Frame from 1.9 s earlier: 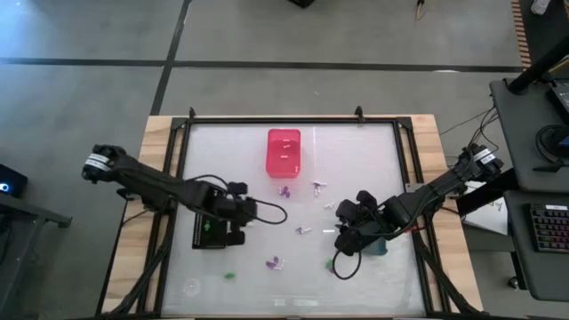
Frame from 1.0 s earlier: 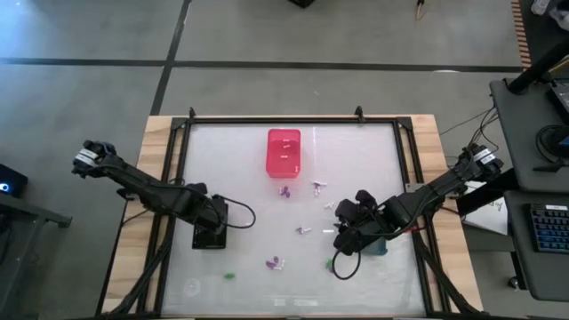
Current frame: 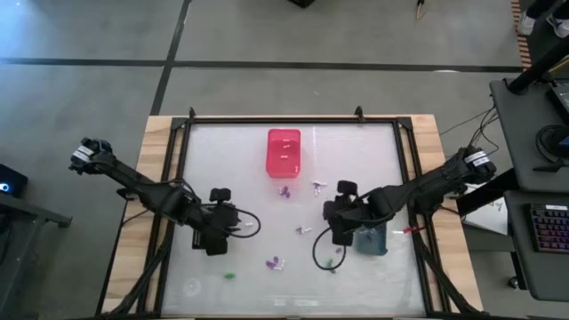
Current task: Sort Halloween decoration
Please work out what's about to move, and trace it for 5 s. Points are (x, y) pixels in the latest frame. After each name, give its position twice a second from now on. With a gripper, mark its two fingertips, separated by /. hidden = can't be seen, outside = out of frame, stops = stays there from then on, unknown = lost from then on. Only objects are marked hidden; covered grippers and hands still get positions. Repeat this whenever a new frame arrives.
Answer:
robot's right gripper: (329, 215)/(330, 207) (325, 212)/(325, 205) (325, 209)/(324, 202) (326, 207)/(326, 202) (326, 208)/(325, 204) (324, 205)/(323, 205) (298, 195)/(298, 195) (277, 147)/(277, 147) (282, 139)/(282, 139) (280, 141)/(284, 137) (287, 160)/(290, 153)

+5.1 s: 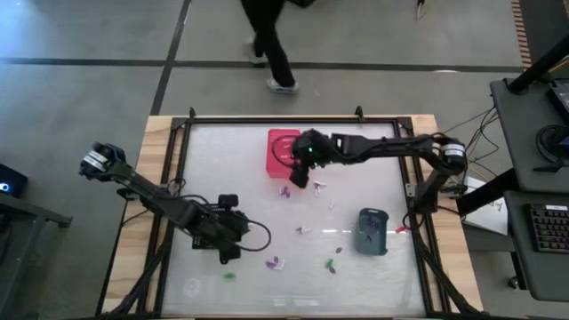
robot's left gripper: (249, 223)/(250, 229) (251, 226)/(251, 232) (249, 225)/(249, 231) (250, 223)/(251, 229) (258, 213)/(258, 219) (264, 202)/(263, 207) (260, 201)/(258, 206) (257, 201)/(255, 206) (257, 204)/(256, 205) (259, 203)/(259, 203) (281, 182)/(281, 182)
robot's right gripper: (288, 167)/(291, 160) (295, 192)/(297, 185) (295, 201)/(297, 194) (295, 202)/(297, 195) (296, 206)/(298, 199) (302, 220)/(303, 213) (302, 221)/(303, 214) (300, 221)/(302, 214) (300, 221)/(301, 214) (300, 221)/(301, 214) (297, 224)/(297, 217)

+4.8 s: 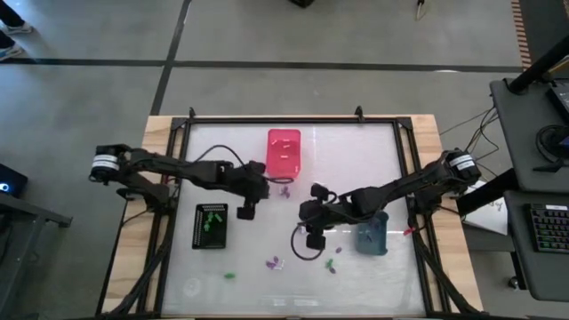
small white bone: hidden (282, 159) (279, 142) stops
robot's left gripper: (268, 196)/(268, 196) (281, 152)/(281, 152) (276, 142)/(277, 143) (276, 140)/(278, 145) (281, 160)/(283, 166) (266, 189)/(268, 196) (259, 203)/(259, 210) stops
robot's right gripper: (298, 222)/(299, 215) (298, 226)/(298, 219) (299, 226)/(299, 218) (298, 224)/(299, 216) (298, 223)/(299, 216) (294, 223)/(296, 215) (291, 226)/(292, 218) (301, 230)/(301, 223) (297, 233)/(297, 226) (296, 231)/(296, 228) (293, 228)/(293, 228)

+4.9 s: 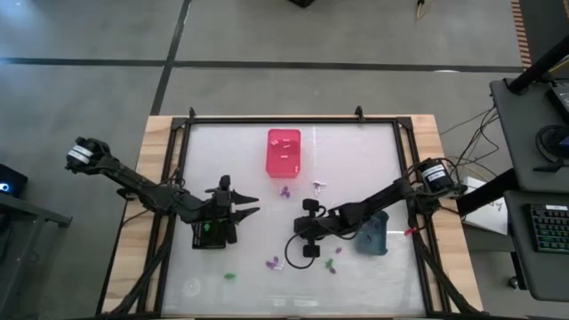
robot's right gripper: (295, 229)/(295, 229) (302, 222)/(302, 222) (357, 218)/(357, 218) (370, 222)/(371, 221) (361, 218)/(363, 215) (347, 204)/(349, 199) (341, 204)/(340, 199) (333, 205)/(331, 201) (333, 207)/(332, 203) (330, 205)/(330, 205) (290, 178)/(290, 178)

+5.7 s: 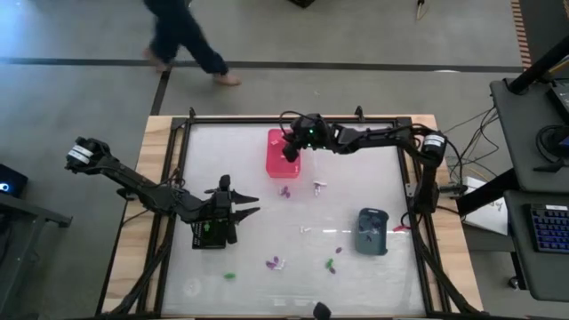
robot's right gripper: (284, 137)/(284, 136) (283, 138)/(285, 135) (279, 154)/(281, 150) (278, 197)/(279, 193) (284, 209)/(285, 205) (289, 197)/(290, 192) (288, 194)/(290, 189) (286, 194)/(288, 191) (287, 192)/(287, 192) (289, 194)/(289, 194) (309, 217)/(309, 217)

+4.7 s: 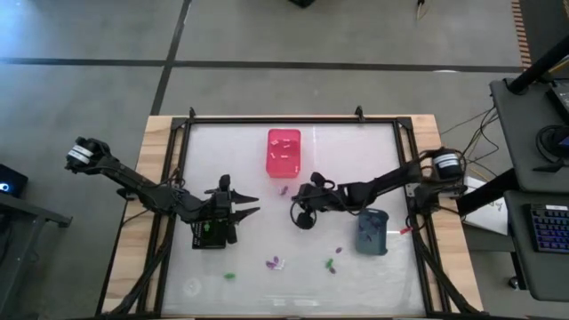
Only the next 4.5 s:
robot's left gripper: (259, 201)/(260, 208) (259, 201)/(260, 207) (259, 200)/(260, 207) (259, 200)/(260, 207) (259, 200)/(260, 207) (260, 204)/(260, 211) (274, 212)/(274, 219) (300, 222)/(301, 229) (308, 226)/(309, 232) (308, 225)/(310, 231)
robot's right gripper: (292, 199)/(292, 199) (328, 232)/(328, 232) (373, 226)/(373, 226) (370, 224)/(371, 223) (367, 224)/(371, 218) (351, 237)/(353, 231) stops

